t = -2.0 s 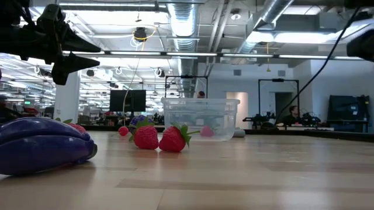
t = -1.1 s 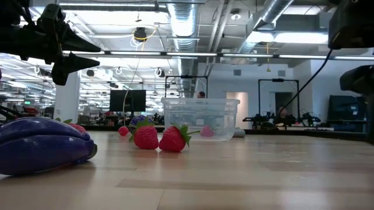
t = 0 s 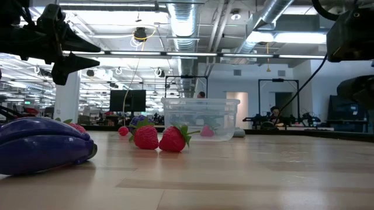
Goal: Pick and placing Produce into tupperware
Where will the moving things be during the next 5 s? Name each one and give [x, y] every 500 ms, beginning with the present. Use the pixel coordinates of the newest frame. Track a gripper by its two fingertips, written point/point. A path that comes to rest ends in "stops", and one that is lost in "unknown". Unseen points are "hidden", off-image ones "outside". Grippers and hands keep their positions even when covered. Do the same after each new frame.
small pink-red toy fruit: hidden hidden hidden hidden hidden hidden hidden hidden [230, 61] [216, 80] [206, 92]
robot's right gripper: outside outside outside outside outside outside [308, 68]/[305, 77] [252, 47]/[254, 53] [230, 58]/[234, 61] [215, 75]/[219, 78] [206, 90]/[210, 92]

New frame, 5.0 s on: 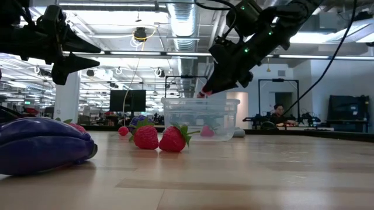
robot's left gripper: [99, 64]/[100, 53] [99, 64]/[100, 54] [99, 64]/[100, 53] [99, 63]/[96, 50] [104, 80]/[108, 74] [120, 93]/[126, 89] [123, 110]/[131, 107] [120, 116]/[130, 115] [122, 123]/[133, 121] [119, 129]/[130, 129] [120, 129]/[130, 129]
robot's right gripper: [206, 90]/[210, 92] [205, 89]/[209, 92] [203, 87]/[209, 93] [221, 34]/[223, 47] [270, 17]/[272, 31] [291, 18]/[291, 34] [294, 15]/[293, 31] [302, 15]/[299, 31] stops

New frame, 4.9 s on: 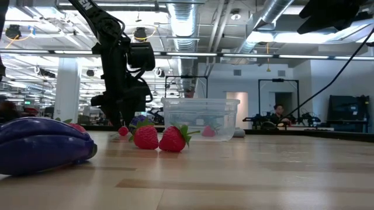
round red toy cherry: [123, 131] [123, 131] [123, 131] [123, 131] [123, 131] [123, 131] [123, 131] [123, 131] [130, 121] [151, 97] [174, 77]
robot's left gripper: [120, 129]/[130, 129] [118, 134]/[128, 134] [119, 136]/[129, 136] [120, 136]/[130, 136] [121, 136]/[128, 136] [121, 136]/[128, 136] [121, 136]/[128, 136] [122, 136]/[127, 136] [132, 125]/[137, 124] [153, 98]/[157, 95] [181, 77]/[183, 72]

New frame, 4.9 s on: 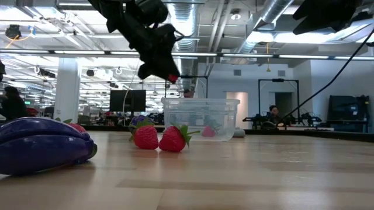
round red toy cherry: [173, 78] [181, 73] [188, 89] [192, 106] [204, 133] [206, 133] stops
robot's left gripper: [177, 80]/[180, 76] [185, 76]/[187, 72] [191, 92]/[193, 88] [192, 97]/[196, 92] [194, 77]/[196, 69] [155, 78]/[150, 74] [144, 99]/[137, 96] [148, 103]/[137, 101] [152, 102]/[138, 103] [152, 118]/[137, 119] [150, 132]/[136, 133]
robot's right gripper: [295, 18]/[295, 33] [288, 21]/[290, 34] [285, 19]/[287, 33] [285, 19]/[287, 33] [286, 20]/[288, 34] stops

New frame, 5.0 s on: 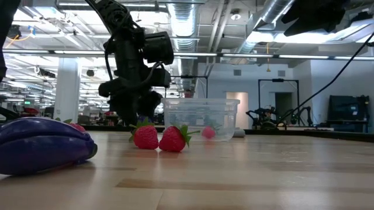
purple toy grapes: [141, 126] [141, 126] [141, 117] [141, 107] [140, 98] [159, 78] [175, 65] [188, 65] [194, 79] [194, 97] [194, 115]
robot's left gripper: [150, 132]/[136, 133] [146, 133]/[135, 134] [145, 133]/[137, 134] [136, 134]/[127, 133] [142, 106]/[133, 103] [159, 83]/[154, 79] [177, 71]/[176, 66] [187, 66]/[189, 60] [192, 88]/[196, 83] [193, 100]/[198, 95] [190, 103]/[195, 97]
robot's right gripper: [284, 22]/[286, 35] [284, 22]/[286, 35] [284, 22]/[286, 35] [284, 22]/[286, 35] [284, 22]/[286, 35] [284, 22]/[286, 35] [283, 22]/[286, 35] [283, 21]/[285, 34] [282, 21]/[285, 35] [280, 33]/[283, 44] [281, 32]/[284, 44]

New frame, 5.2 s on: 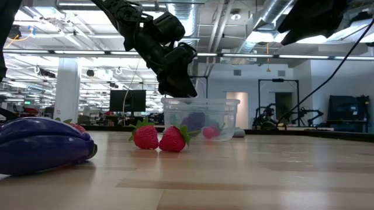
purple toy grapes: [195, 122] [204, 125] [210, 127] stops
robot's left gripper: [191, 102]/[196, 96] [187, 90]/[187, 81] [147, 79]/[142, 68] [110, 79]/[104, 67] [88, 101]/[76, 91] [87, 109]/[72, 104] [85, 128]/[68, 126] [85, 140]/[68, 139] [83, 140]/[71, 140] [80, 140]/[73, 140] [110, 121]/[105, 120]
robot's right gripper: [280, 31]/[283, 43] [281, 32]/[284, 43] [283, 36]/[286, 46] [279, 41]/[282, 48] [275, 43]/[279, 51] [273, 44]/[277, 51] [271, 43]/[276, 50] stops

